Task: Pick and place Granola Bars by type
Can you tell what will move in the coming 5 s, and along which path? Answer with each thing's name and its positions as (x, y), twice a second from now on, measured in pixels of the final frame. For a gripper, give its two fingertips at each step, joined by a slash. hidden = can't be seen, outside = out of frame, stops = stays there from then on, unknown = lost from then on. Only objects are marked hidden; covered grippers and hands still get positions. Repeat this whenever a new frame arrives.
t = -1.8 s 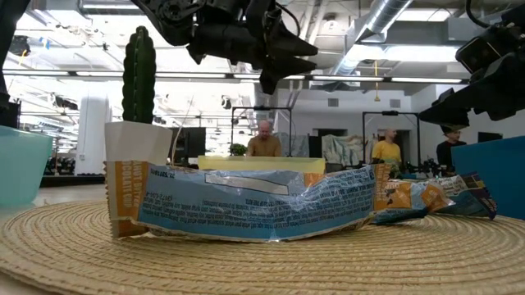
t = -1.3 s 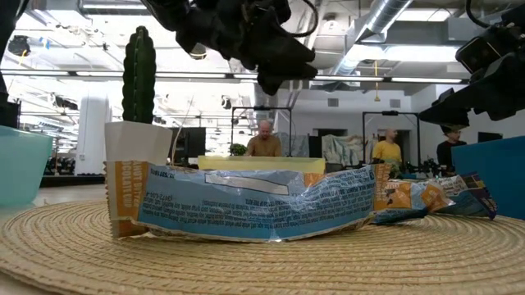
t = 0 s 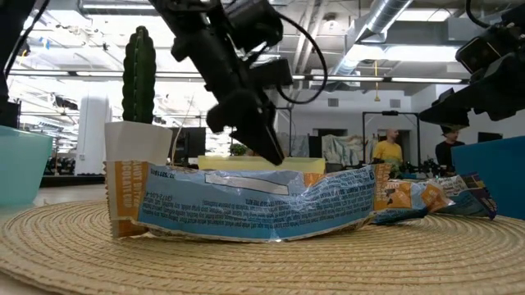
silver and white granola bar wrapper: hidden hidden hidden hidden (313, 149) (325, 101) (328, 63) (301, 86) (275, 111) (258, 132) (244, 148)
robot's left gripper: (280, 160)/(277, 164) (273, 179)/(268, 184) (271, 193)/(267, 198) (273, 190)/(271, 194) (281, 179)/(280, 181) (318, 102)/(321, 101) (323, 72)/(326, 69) (299, 96)/(303, 92) (275, 120)/(279, 117) (240, 144)/(244, 142) (235, 147)/(244, 144)

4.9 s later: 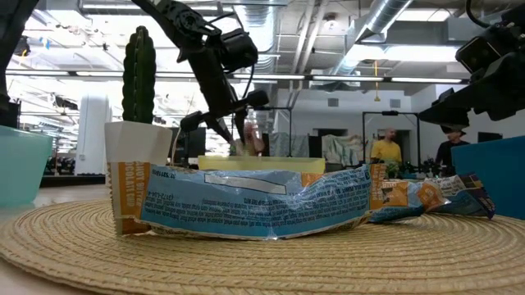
robot's left gripper: (236, 147)/(243, 145) (235, 148)/(246, 144) (253, 140)/(263, 135) (305, 96)/(311, 86) (323, 42)/(321, 27) (320, 18)/outside (268, 87)/(256, 76) (264, 98)/(249, 95) (275, 139)/(263, 145) (290, 166)/(278, 173) (285, 170)/(274, 175)

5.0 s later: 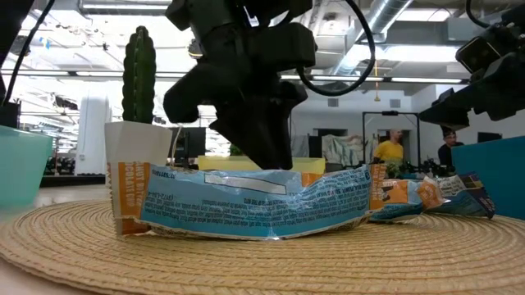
green and brown granola bar wrapper: hidden hidden hidden hidden hidden (394, 65) (392, 48) (389, 19) (373, 21) (336, 68) (322, 84)
robot's left gripper: (285, 170)/(274, 175) (285, 173)/(263, 181) (279, 187)/(258, 198) (282, 193)/(269, 201) (276, 196)/(271, 199) (347, 134)/(347, 133) outside outside (378, 22)/(381, 17) (333, 76)/(336, 74) (323, 87)/(326, 86)

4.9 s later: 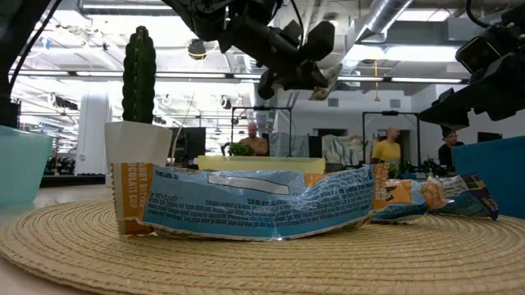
green and brown granola bar wrapper: (326, 81) (308, 95) (273, 120) (264, 126) (258, 148) hidden hidden hidden hidden hidden hidden
robot's left gripper: (323, 87)/(326, 86) (305, 101)/(308, 99) (269, 119)/(272, 118) (260, 126)/(263, 125) (255, 147)/(259, 146) (251, 161)/(254, 160) (249, 163)/(258, 160) (257, 158)/(267, 154) (308, 118)/(315, 109) (356, 34)/(357, 20) outside

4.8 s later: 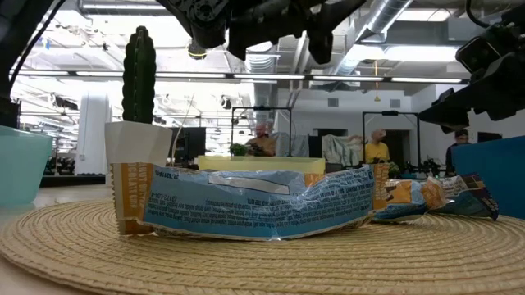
robot's left gripper: outside outside outside outside outside (343, 19)/outside (287, 96)/(279, 79) (305, 95)/(302, 92) (341, 35)/(342, 30) (349, 134)/(349, 141) (339, 174)/(327, 195)

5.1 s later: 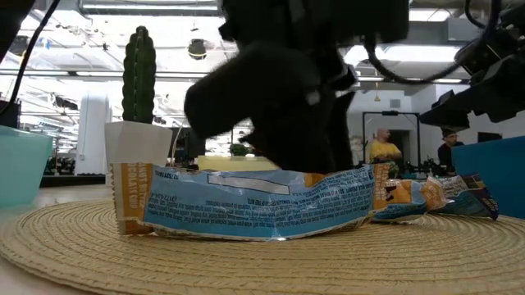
blue and orange granola bar wrapper: (367, 202) (369, 203) (374, 205) hidden hidden hidden hidden (362, 66) (349, 76) (344, 81) (336, 95)
robot's left gripper: (344, 181)/(330, 205) (348, 205)/(333, 227) (345, 217)/(342, 222) (465, 90)/(468, 90) outside outside outside (384, 56)/(387, 54) (354, 78)/(357, 77) (349, 83)/(352, 82) (341, 98)/(344, 97)

